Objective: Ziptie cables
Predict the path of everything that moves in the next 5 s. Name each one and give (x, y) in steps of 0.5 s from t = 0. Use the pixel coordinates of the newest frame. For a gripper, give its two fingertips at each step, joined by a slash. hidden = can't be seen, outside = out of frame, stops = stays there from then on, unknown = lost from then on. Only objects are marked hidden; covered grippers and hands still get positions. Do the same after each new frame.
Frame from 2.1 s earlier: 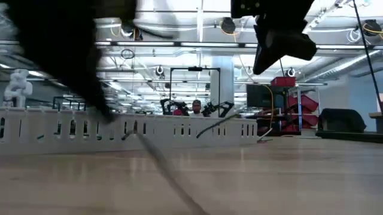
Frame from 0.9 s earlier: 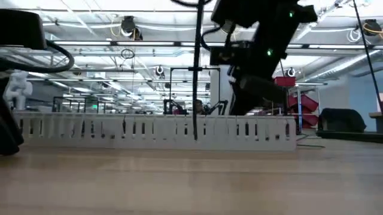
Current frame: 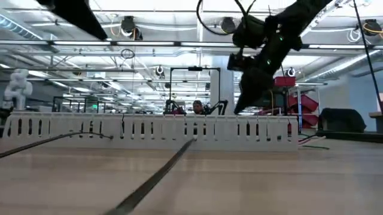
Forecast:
long gray duct cover: hidden hidden hidden hidden (214, 106) (220, 101) (220, 103) (232, 99) (252, 92) (271, 86) (276, 79)
black cable tie strap: (153, 180) (153, 152) (133, 154) (130, 170) (132, 161) (130, 168) stops
left gripper: (103, 41)/(107, 38) (145, 91)/(148, 88) (160, 106)/(163, 104) (157, 131)/(158, 128) (185, 77)/(188, 74) (190, 103)/(193, 100) (195, 111)/(193, 107) (207, 107)/(202, 100) (223, 94)/(218, 85) (240, 80)/(233, 70) (244, 75)/(237, 66)
right gripper: (236, 114)/(234, 112) (226, 124)/(226, 119) (239, 134)/(237, 130) (244, 134)/(242, 131) (252, 89)/(250, 85) (257, 80)/(254, 76) (258, 80)/(256, 77) (260, 80)/(257, 76) (261, 79)/(259, 75) (263, 78)/(260, 74) (260, 85)/(262, 78)

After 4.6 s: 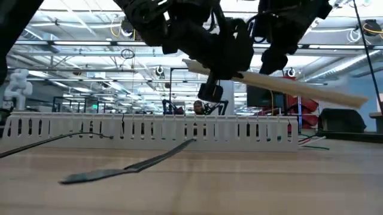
gray slotted cable duct: (151, 132) (151, 132) (151, 132) (151, 132) (151, 132) (151, 132) (151, 132) (144, 131) (133, 130) (124, 130) (103, 129)
long gray duct cover: (275, 84) (277, 78) (277, 73) (274, 72) (277, 73) (284, 76) (291, 79) (294, 80) (292, 82) (288, 92) (285, 91)
black cable tie strap: (47, 141) (47, 141) (47, 141) (47, 141) (47, 141) (47, 141) (47, 141) (47, 137) (45, 131) (37, 134) (30, 134)
black cable tie strap: (130, 169) (130, 170) (130, 170) (130, 171) (130, 171) (130, 172) (129, 173) (139, 160) (145, 141) (105, 134) (92, 132)
bundle of colored wires: (166, 138) (166, 138) (166, 138) (166, 138) (166, 138) (166, 138) (166, 138) (159, 137) (148, 135) (138, 134) (118, 134)
left gripper: (243, 78)/(236, 67) (244, 74)/(237, 65) (245, 71)/(237, 64) (244, 73)/(237, 63) (226, 84)/(221, 75) (197, 102)/(195, 94) (168, 120)/(169, 114) (144, 130)/(148, 125) (127, 134)/(133, 130) (122, 133)/(127, 130) (132, 107)/(134, 104)
right gripper: (263, 78)/(260, 74) (259, 87)/(262, 79) (256, 93)/(263, 82) (256, 91)/(264, 82) (261, 92)/(267, 83) (269, 94)/(272, 87) (277, 97)/(276, 90) (280, 98)/(277, 91) (280, 99)/(277, 93) (284, 108)/(279, 102) (280, 107)/(275, 102)

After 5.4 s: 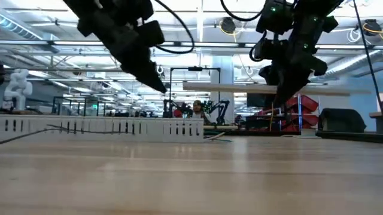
long gray duct cover: (276, 90) (282, 99) (280, 106) (279, 105) (278, 106) (272, 114) (268, 120) (268, 119) (268, 118) (267, 121) (267, 123)
black cable tie strap: (90, 131) (90, 132) (90, 132) (98, 132) (105, 133) (104, 137) (102, 139) (99, 140) (95, 141) stops
left gripper: (164, 93)/(166, 90) (168, 119)/(169, 117) (168, 120)/(170, 118) (176, 123)/(175, 119) (183, 127)/(179, 121) (180, 136)/(175, 129) (178, 143)/(172, 135) (177, 143)/(173, 136) stops
right gripper: (275, 108)/(271, 104) (279, 121)/(269, 116) (279, 126)/(271, 121) (277, 125)/(268, 120) (275, 126)/(266, 121) (273, 134)/(265, 128) (272, 140)/(264, 133) (271, 138)/(263, 132) (271, 137)/(262, 132) (269, 141)/(261, 135) (269, 143)/(261, 137)

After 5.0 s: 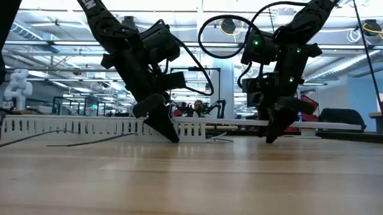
gray slotted cable duct: (104, 129) (104, 129) (104, 129) (105, 129) (110, 129) (115, 129) (110, 129) (114, 129) (117, 129) (120, 129) (124, 129)
long gray duct cover: (267, 123) (268, 125) (268, 125) (269, 124) (269, 123) (267, 122) (255, 122) (258, 122) (256, 122) (257, 122) (260, 122)
black cable tie strap: (32, 136) (32, 136) (32, 136) (33, 137) (37, 138) (42, 140) (43, 140) (51, 141) (65, 143) (70, 144) (78, 145)
black cable tie strap: (93, 142) (93, 143) (93, 143) (97, 143) (107, 146) (119, 148) (124, 142) (145, 144) (156, 113) (162, 112) (172, 105)
bundle of colored wires: (118, 134) (118, 134) (118, 134) (119, 134) (124, 134) (128, 134) (123, 134) (126, 134) (129, 134) (131, 134) (135, 134)
left gripper: (177, 143)/(175, 137) (177, 143)/(175, 137) (177, 143)/(175, 137) (178, 143)/(176, 137) (185, 140)/(182, 134) (189, 132)/(185, 127) (164, 126)/(161, 121) (150, 138)/(149, 131) (153, 140)/(152, 135) (156, 139)/(155, 134) (161, 138)/(161, 134)
right gripper: (269, 143)/(261, 137) (265, 129)/(253, 124) (237, 105)/(231, 102) (211, 109)/(208, 107) (199, 118)/(196, 116) (197, 118)/(194, 116) (197, 118)/(194, 116) (198, 118)/(195, 116) stops

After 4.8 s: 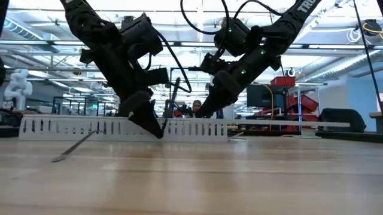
long gray duct cover: (259, 122) (261, 122) (262, 122) (263, 122) (261, 122) (263, 124) (255, 123) (250, 122) (250, 122) (250, 122) (246, 122)
black cable tie strap: (77, 145) (80, 145) (83, 144) (84, 144) (78, 143) (74, 139) (82, 144) (87, 146) stops
black cable tie strap: (171, 105) (174, 106) (176, 107) (178, 108) (174, 107) (174, 102) (179, 111) (181, 117) (181, 121) (177, 119) (180, 120)
left gripper: (160, 139)/(160, 134) (163, 138)/(162, 134) (165, 138)/(164, 133) (166, 138)/(165, 133) (165, 138)/(163, 133) (167, 132)/(165, 128) (180, 120)/(176, 117) (187, 119)/(182, 116) (187, 133)/(181, 127) (193, 141)/(187, 134) (193, 142)/(190, 136)
right gripper: (198, 118)/(195, 116) (203, 115)/(200, 113) (209, 112)/(206, 109) (210, 111)/(207, 109) (198, 118)/(195, 116) (203, 117)/(200, 115) (203, 118)/(200, 116) (202, 119)/(199, 117) (202, 119)/(199, 117) (202, 119)/(199, 117) (195, 119)/(192, 117)

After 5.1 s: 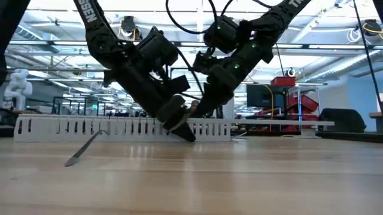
gray slotted cable duct: (123, 129) (126, 129) (130, 129) (130, 129) (131, 129) (135, 130) (135, 130) (129, 129) stops
long gray duct cover: (245, 122) (251, 122) (261, 122) (265, 122) (268, 122) (271, 122) (271, 122) (261, 122) (249, 121) stops
black cable tie strap: (86, 145) (79, 145) (69, 145) (59, 143) (54, 143) stops
black cable tie strap: (181, 120) (173, 124) (161, 130) (153, 128) (151, 126) (136, 148) (132, 141) (139, 149) stops
bundle of colored wires: (134, 134) (136, 134) (141, 134) (142, 134) (143, 134) (148, 134) (148, 134) (143, 134) stops
left gripper: (193, 142)/(190, 136) (193, 142)/(190, 136) (194, 143)/(191, 137) (198, 128)/(193, 124) (185, 128)/(180, 123) (171, 138)/(167, 131) (178, 136)/(173, 130) (180, 143)/(178, 137) stops
right gripper: (194, 119)/(191, 117) (197, 99)/(194, 97) (200, 113)/(197, 111) (201, 118)/(198, 116) (200, 118)/(197, 116) (200, 118)/(197, 116) (200, 118)/(197, 116) (200, 118)/(197, 116) (186, 118)/(183, 116) (194, 102)/(191, 100) (190, 114)/(186, 111)

